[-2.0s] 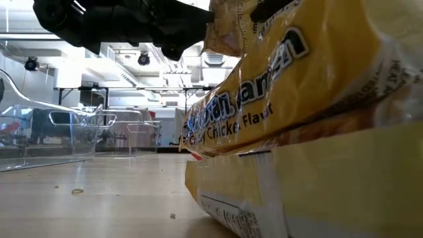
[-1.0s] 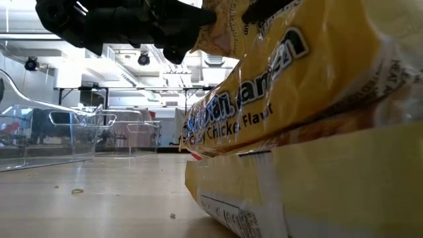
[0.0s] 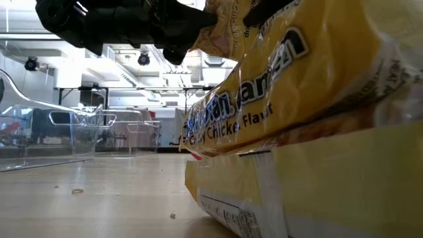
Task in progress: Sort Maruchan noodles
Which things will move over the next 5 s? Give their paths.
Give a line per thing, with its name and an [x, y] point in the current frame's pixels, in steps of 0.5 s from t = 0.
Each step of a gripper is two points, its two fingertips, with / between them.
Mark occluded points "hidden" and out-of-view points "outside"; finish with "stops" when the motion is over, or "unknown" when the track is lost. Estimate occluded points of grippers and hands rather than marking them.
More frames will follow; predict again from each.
yellow chicken ramen packet: [238, 22] [245, 31] [255, 41] [266, 48] [264, 47] [258, 43] [252, 39] [245, 37] [223, 43] [177, 56] [147, 83]
robot's left gripper: [218, 30]/[216, 21] [209, 42]/[207, 29] [206, 26]/[202, 10] [226, 17]/[223, 1] [257, 23]/[259, 2] [259, 46]/[259, 23] [255, 50]/[254, 34] [253, 45]/[253, 35] [219, 52]/[220, 47] [167, 57]/[169, 54] [142, 82]/[146, 80]
robot's right gripper: [244, 29]/[241, 33] [251, 39]/[248, 41] [260, 51]/[259, 55] [276, 49]/[275, 58] [282, 57]/[279, 66] [270, 50]/[266, 58] [267, 43]/[262, 54] [289, 34]/[283, 49] [305, 15]/[298, 30] [298, 22]/[291, 34] [297, 21]/[290, 33]

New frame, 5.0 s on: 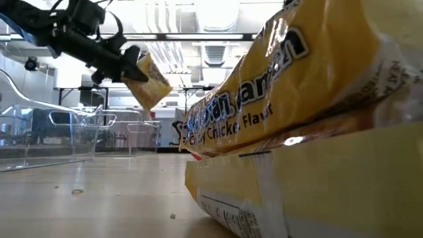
yellow chicken ramen packet: [147, 83] [146, 96] [145, 110] [143, 124] [142, 128] [141, 133] stops
robot's left gripper: [142, 82]/[146, 80] [135, 97]/[139, 96] [140, 109]/[144, 108] [138, 120]/[143, 119] [132, 124]/[140, 124] [131, 115]/[139, 116] [148, 92]/[154, 89] [172, 68]/[173, 58] [163, 55]/[162, 39] [201, 71]/[205, 51] [208, 120]/[218, 101]
robot's right gripper: [297, 21]/[290, 33] [297, 22]/[290, 33] [297, 22]/[290, 33] [296, 21]/[289, 33] [296, 21]/[289, 33] [296, 21]/[289, 33] [296, 21]/[289, 32] [295, 20]/[288, 32] [294, 19]/[287, 31] outside/[258, 5] outside/[259, 5]

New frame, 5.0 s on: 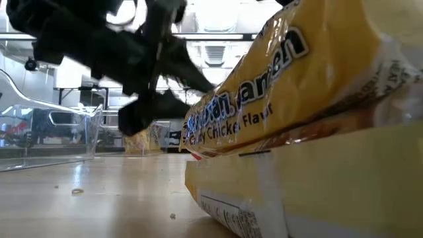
robot's left gripper: [208, 120]/[218, 101] [200, 147]/[210, 132] [207, 149]/[216, 134] [217, 134]/[224, 116] [219, 127]/[225, 109] [212, 111]/[218, 95] [209, 119]/[216, 103] [205, 134]/[217, 112] [216, 146]/[229, 119] [218, 144]/[231, 114] [218, 142]/[230, 115]
robot's right gripper: outside/[259, 5] [311, 37]/[305, 55] [302, 73]/[299, 87] [294, 121]/[295, 126] [292, 145]/[292, 145] [295, 161]/[295, 161] [298, 163]/[298, 163] [298, 164]/[298, 163] [294, 162]/[294, 161] [280, 154]/[280, 154] [266, 145]/[266, 145]

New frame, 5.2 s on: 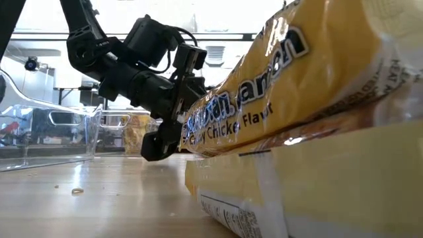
red ramen packet: hidden hidden [231, 90] [243, 71] [237, 76] [225, 89] [214, 102] hidden hidden hidden hidden
robot's left gripper: [219, 140]/[227, 120] [221, 134]/[225, 124] [232, 97]/[234, 86] [241, 67]/[242, 56] [259, 67]/[261, 58] [252, 65]/[254, 59] [210, 86]/[212, 84] [202, 112]/[204, 112] [201, 124]/[204, 123] [203, 118]/[208, 117] [225, 94]/[230, 90]
robot's right gripper: [265, 145]/[265, 144] [275, 130]/[274, 129] [299, 63]/[299, 64] [336, 63]/[334, 64] [345, 41]/[344, 43] [353, 42]/[352, 44] [317, 70]/[316, 71] [293, 82]/[292, 83] [292, 82]/[292, 83] [293, 83]/[292, 84] [316, 103]/[315, 103]

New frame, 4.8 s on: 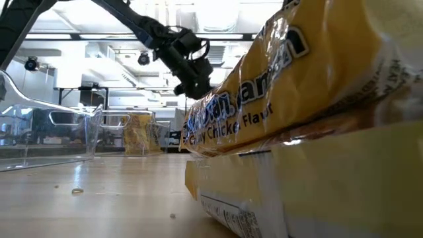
yellow creamy chicken ramen packet: [297, 81] [297, 81] [297, 81] [297, 81] [289, 87] [245, 102] [219, 110] [214, 107] [211, 97] [211, 84] [221, 78]
yellow ramen packet with nutrition label: [324, 185] [324, 185] [324, 185] [324, 185] [319, 186] [311, 187] [308, 188] [295, 187] [288, 186] [293, 185] [299, 184]
robot's left gripper: [210, 103]/[215, 101] [237, 73]/[242, 68] [207, 46]/[211, 18] [188, 64]/[194, 29] [192, 45]/[198, 1] [157, 98]/[171, 58] [152, 109]/[167, 71] [147, 105]/[159, 63] [120, 73]/[137, 17] [115, 93]/[139, 47] [152, 95]/[183, 41]
robot's right gripper: [299, 89]/[298, 89] [339, 107]/[338, 108] [342, 66]/[341, 68] outside outside [364, 130]/[361, 131] [295, 62]/[293, 63] [293, 120]/[291, 121] [308, 166]/[307, 166] [312, 175]/[310, 175] [310, 175]/[309, 174]

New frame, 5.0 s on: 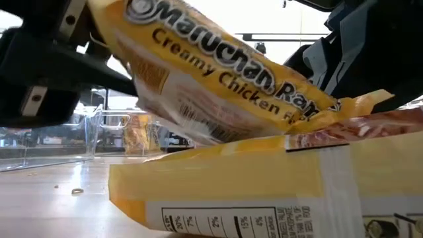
yellow creamy chicken ramen packet: [221, 78] [224, 87] [236, 93] [237, 89] [233, 84] [232, 80] [234, 78] [235, 77] [225, 82] stops
yellow ramen packet with nutrition label: [299, 184] [301, 185] [306, 186] [313, 188] [321, 190] [329, 193] [338, 195] [343, 198] [344, 197] [359, 201] [360, 202]
robot's left gripper: [152, 95]/[183, 41] [170, 107]/[193, 67] [173, 98]/[191, 65] [196, 72]/[205, 51] [203, 41]/[210, 22] [200, 45]/[206, 24] [204, 42]/[210, 20] [209, 34]/[218, 4] [201, 57]/[220, 5] [195, 65]/[214, 19] [198, 61]/[211, 33]
robot's right gripper: [310, 175]/[309, 174] [310, 174]/[308, 174] [361, 125]/[358, 125] [391, 8]/[387, 12] [396, 25]/[393, 28] [392, 36]/[388, 38] [351, 145]/[349, 146] [311, 147]/[310, 146] [308, 150]/[306, 150] [302, 147]/[301, 147] [298, 144]/[297, 144]

